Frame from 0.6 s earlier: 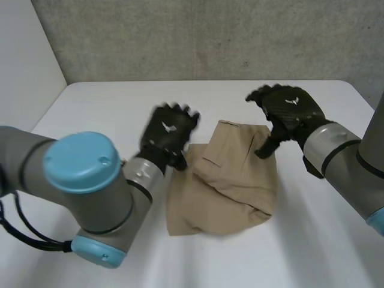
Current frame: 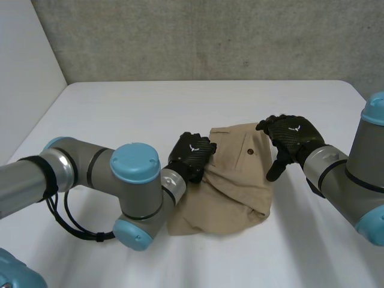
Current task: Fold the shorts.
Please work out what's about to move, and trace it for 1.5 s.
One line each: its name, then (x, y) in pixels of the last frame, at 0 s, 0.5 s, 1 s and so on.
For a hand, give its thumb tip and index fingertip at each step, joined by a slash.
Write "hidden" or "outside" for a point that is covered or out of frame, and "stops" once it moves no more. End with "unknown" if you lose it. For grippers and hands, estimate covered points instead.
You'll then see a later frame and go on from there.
tan shorts: (221, 182) (216, 185) (215, 193) (215, 193)
left black-gloved robot hand: (196, 181)/(214, 146) (177, 192)/(194, 151) (177, 209)/(192, 161) (196, 208)/(209, 158)
right black-gloved robot hand: (269, 178)/(257, 128) (257, 180)/(241, 133) (246, 201)/(228, 160) (244, 202)/(224, 161)

